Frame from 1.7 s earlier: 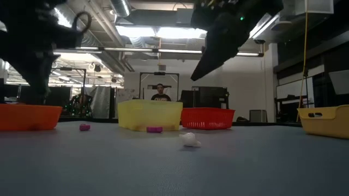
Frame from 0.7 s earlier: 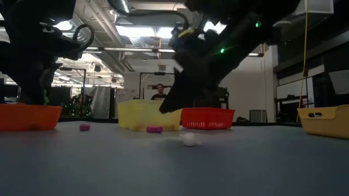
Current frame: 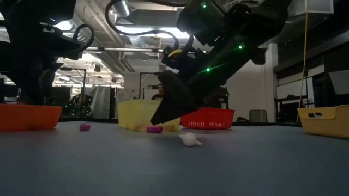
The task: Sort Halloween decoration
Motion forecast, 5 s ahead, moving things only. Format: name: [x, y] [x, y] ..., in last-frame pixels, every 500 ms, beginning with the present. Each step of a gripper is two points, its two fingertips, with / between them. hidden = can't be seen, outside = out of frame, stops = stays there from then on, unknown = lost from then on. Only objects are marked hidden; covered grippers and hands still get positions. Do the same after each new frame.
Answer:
purple candy: [154, 130] [153, 130] [151, 130] [149, 130] [143, 119] [141, 82] [151, 81] hidden hidden hidden hidden
robot's right gripper: [152, 118]/[161, 117] [152, 127]/[161, 126] [150, 127]/[156, 127] [152, 126]/[153, 126] [145, 116]/[147, 116] [145, 76]/[147, 77] [155, 79]/[156, 78] [151, 83]/[157, 81] [150, 83]/[158, 81] [150, 83]/[158, 81] [141, 79]/[149, 83]

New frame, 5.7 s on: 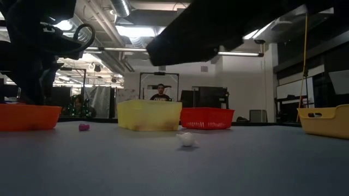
white ghost figurine: [188, 140] [188, 140] [188, 140] hidden hidden [174, 136] [173, 136] [172, 136] [170, 137] [168, 135] [165, 134]
robot's right gripper: [147, 48]/[151, 59] [164, 92]/[178, 98] [165, 123]/[180, 120] [169, 143]/[183, 135] [174, 141]/[180, 137] [174, 143]/[180, 139] [174, 142]/[179, 139] [174, 138]/[179, 135] [169, 134]/[174, 131] [169, 129]/[169, 129] [168, 129]/[169, 129]

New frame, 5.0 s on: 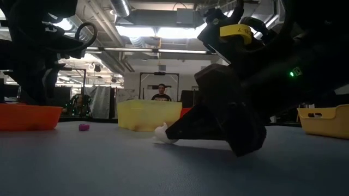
white ghost figurine: [165, 134] hidden hidden [149, 136] hidden hidden hidden hidden hidden hidden hidden
robot's left gripper: [51, 100]/[44, 106] [51, 100]/[44, 106] [51, 100]/[44, 106] [51, 100]/[44, 106] [51, 100]/[44, 106] [51, 100]/[44, 106] [52, 100]/[45, 106] [52, 101]/[45, 106] [54, 101]/[47, 106] [48, 97]/[41, 102] [76, 81]/[73, 82]
robot's right gripper: [168, 129]/[169, 129] [146, 140]/[154, 139] [134, 134]/[148, 135] [133, 135]/[145, 136] [138, 140]/[142, 140] [138, 131]/[141, 131] [171, 82]/[173, 82] [190, 94]/[192, 94] [192, 97]/[194, 97] stops

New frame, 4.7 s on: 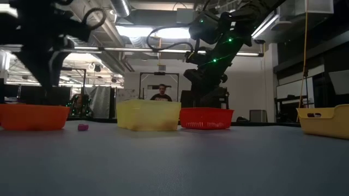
robot's left gripper: [56, 88]/[49, 92] [95, 77]/[96, 74] [96, 96]/[102, 96] [95, 111]/[103, 110] [79, 122]/[85, 122] [76, 123]/[82, 123] [89, 113]/[95, 112] [86, 121]/[92, 119] [88, 114]/[92, 116] [88, 119]/[93, 122] [87, 120]/[92, 123]

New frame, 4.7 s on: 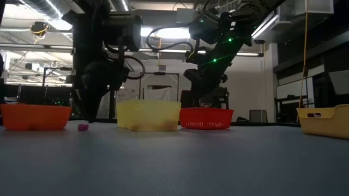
purple candy: [83, 127] [81, 127] [81, 127] [81, 127] [84, 123] [91, 114] [117, 93] [162, 63] hidden hidden hidden
robot's left gripper: [88, 120]/[93, 122] [79, 127]/[83, 130] [77, 129]/[81, 132] [80, 130]/[82, 132] [81, 131]/[82, 131] [83, 126]/[83, 126] [113, 92]/[114, 92] [163, 64]/[164, 64] [162, 69]/[164, 69] stops
robot's right gripper: [189, 98]/[196, 96] [189, 98]/[196, 96] [189, 98]/[196, 96] [190, 95]/[195, 94] [215, 69]/[216, 70] [272, 50]/[262, 56] [347, 20]/[316, 38] outside/[328, 22] outside/[340, 42] outside outside

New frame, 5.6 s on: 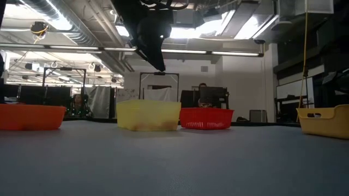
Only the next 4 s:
robot's left gripper: [161, 69]/[164, 70] [161, 69]/[164, 70] [162, 70]/[165, 70] [164, 67]/[166, 66] [177, 42]/[178, 35] outside outside outside outside
robot's right gripper: outside outside outside outside [278, 40]/[274, 43] outside outside outside outside

